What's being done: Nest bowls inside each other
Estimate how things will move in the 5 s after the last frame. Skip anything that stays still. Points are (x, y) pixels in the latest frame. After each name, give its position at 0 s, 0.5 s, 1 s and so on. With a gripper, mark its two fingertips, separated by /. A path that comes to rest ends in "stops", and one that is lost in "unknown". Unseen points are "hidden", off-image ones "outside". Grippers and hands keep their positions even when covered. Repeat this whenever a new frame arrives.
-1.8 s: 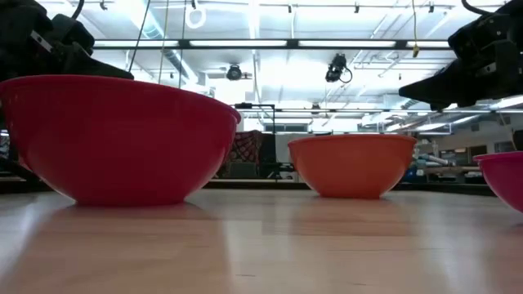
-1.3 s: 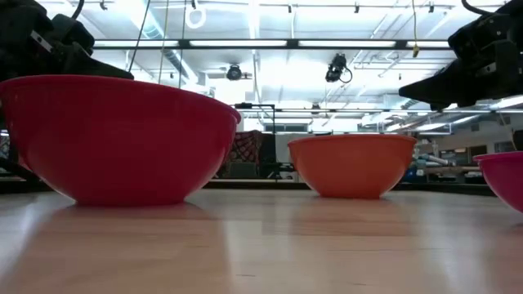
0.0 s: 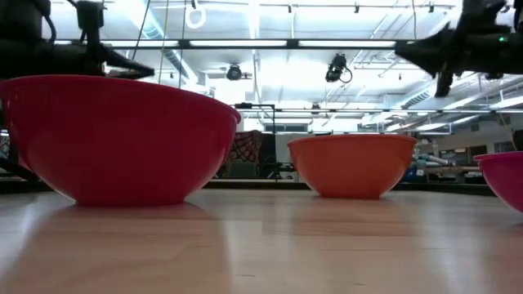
orange bowl: (352, 166) (352, 166) (352, 166) (352, 166) (352, 166) (352, 166) (352, 166) (359, 163) (334, 124) (275, 73) (191, 44)
robot's left gripper: (154, 70)/(154, 68) (179, 32)/(179, 30) (191, 30)/(191, 28) (201, 71)/(202, 66) (221, 73)/(224, 55) (255, 47)/(259, 30) (254, 79)/(261, 66) (243, 91)/(252, 78) (246, 89)/(254, 75) (217, 58)/(224, 44) (182, 38)/(189, 27)
robot's right gripper: (394, 54)/(394, 55) (386, 60)/(386, 61) (373, 39)/(373, 41) (334, 43)/(334, 44) (351, 89)/(356, 93) (368, 107)/(381, 112) (391, 145)/(407, 150) (394, 167)/(400, 170) (366, 138)/(367, 138) (314, 97)/(314, 98) (230, 78)/(231, 79)

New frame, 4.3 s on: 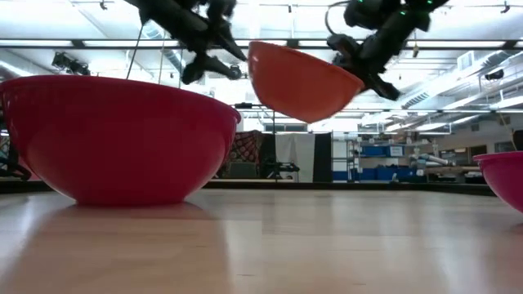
large red bowl: (119, 139) (119, 139) (125, 138) (167, 139) (224, 142) (255, 143) stops
orange bowl: (303, 82) (219, 54) (162, 82) hidden hidden hidden hidden hidden hidden hidden hidden
lime green bowl: hidden hidden hidden hidden hidden (132, 168) (132, 168) (132, 168) (132, 168) (132, 168) (152, 163)
robot's left gripper: (236, 74)/(244, 59) (187, 39)/(194, 27) (188, 31)/(195, 19) (191, 24)/(197, 12) (188, 25)/(194, 13) (167, 41)/(175, 29) (157, 66)/(167, 57) (144, 105)/(162, 99) (123, 129)/(141, 130) (119, 156)/(136, 160) (125, 173)/(137, 175)
robot's right gripper: (334, 103)/(334, 104) (260, 86)/(261, 87) (206, 112)/(206, 113) (262, 132)/(262, 132) (290, 133)/(291, 134) (293, 130)/(302, 133) (306, 95)/(315, 99) (341, 116)/(350, 121) (340, 113)/(351, 121) (336, 107)/(347, 114) (333, 108)/(344, 115)

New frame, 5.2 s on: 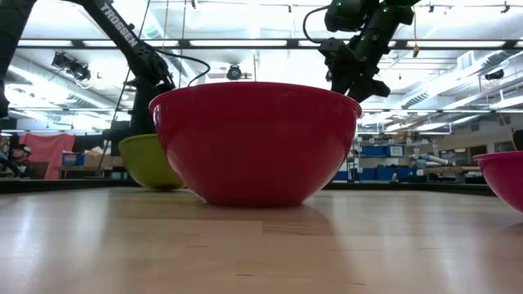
lime green bowl: (162, 161) (181, 147) (214, 101) (247, 55) hidden hidden hidden hidden hidden hidden hidden
robot's left gripper: (130, 174)/(138, 175) (157, 140)/(157, 140) (206, 52)/(207, 52) (242, 81)/(242, 81) (248, 116)/(249, 114) (253, 97)/(260, 85) (238, 122)/(252, 112) (113, 41)/(128, 27) outside outside outside
robot's right gripper: (331, 107)/(341, 115) (328, 107)/(339, 114) (329, 104)/(343, 111) (332, 61)/(347, 73) (322, 60)/(339, 73) (322, 74)/(336, 85) (328, 77)/(339, 87) (330, 82)/(338, 89) (337, 101)/(344, 107) (346, 123)/(352, 128) (352, 118)/(355, 126)

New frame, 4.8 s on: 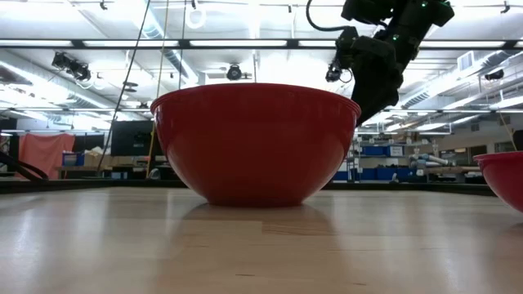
teal bowl: hidden hidden hidden (4, 154) (4, 154) (4, 154) (21, 152) (46, 148) (61, 143) (88, 102) (203, 30)
robot's left gripper: outside outside outside (198, 61)/(213, 36) (129, 36)/(128, 20) outside outside outside outside (12, 109)/outside (35, 99)/(22, 62)
robot's right gripper: (348, 121)/(353, 127) (362, 118)/(365, 126) (363, 118)/(367, 126) (368, 113)/(372, 124) (368, 68)/(377, 92) outside/(330, 4) outside/(251, 37) (181, 69)/(231, 126) (191, 116)/(237, 160) (224, 132)/(228, 136) (270, 1)/(271, 4)

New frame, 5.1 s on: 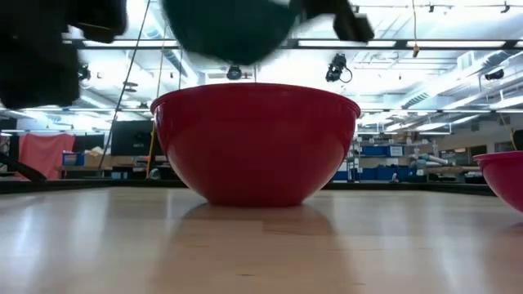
large red bowl: (255, 144) (262, 145) (288, 148) stops
small pink bowl: (519, 181) (519, 181) (519, 181) (519, 181) (487, 175) (456, 169) (424, 163) (369, 127) (314, 90) (281, 68) hidden
robot's left gripper: (69, 100)/(64, 67) (172, 117)/(185, 96) (209, 96)/(222, 78) (208, 83)/(213, 70) (221, 90)/(227, 80) (205, 86)/(211, 74) (178, 50)/(182, 37) (160, 56)/(162, 44) (155, 62)/(159, 51) (185, 39)/(193, 23) (180, 26)/(190, 9)
robot's right gripper: (279, 35)/(281, 37) (292, 133)/(294, 135) (306, 103)/(313, 110) (438, 60)/(446, 72) outside outside (430, 180)/(433, 181) (381, 115)/(382, 117) (302, 39)/(303, 41) (294, 94)/(295, 95) (297, 155)/(301, 156)

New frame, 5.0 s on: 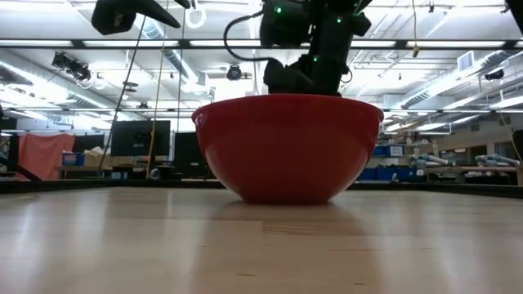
large red bowl: (288, 148) (288, 148) (288, 148) (296, 144) (319, 126) stops
robot's left gripper: (180, 26)/(190, 9) (166, 46)/(176, 32) (198, 79)/(206, 71) (202, 137)/(211, 129) (186, 126)/(195, 114) (179, 69)/(187, 54) outside outside outside outside outside
robot's right gripper: (297, 155)/(301, 156) (306, 100)/(314, 106) (346, 124)/(353, 124) (365, 151)/(372, 151) (396, 147)/(402, 147) (381, 104)/(388, 108) outside outside outside outside outside

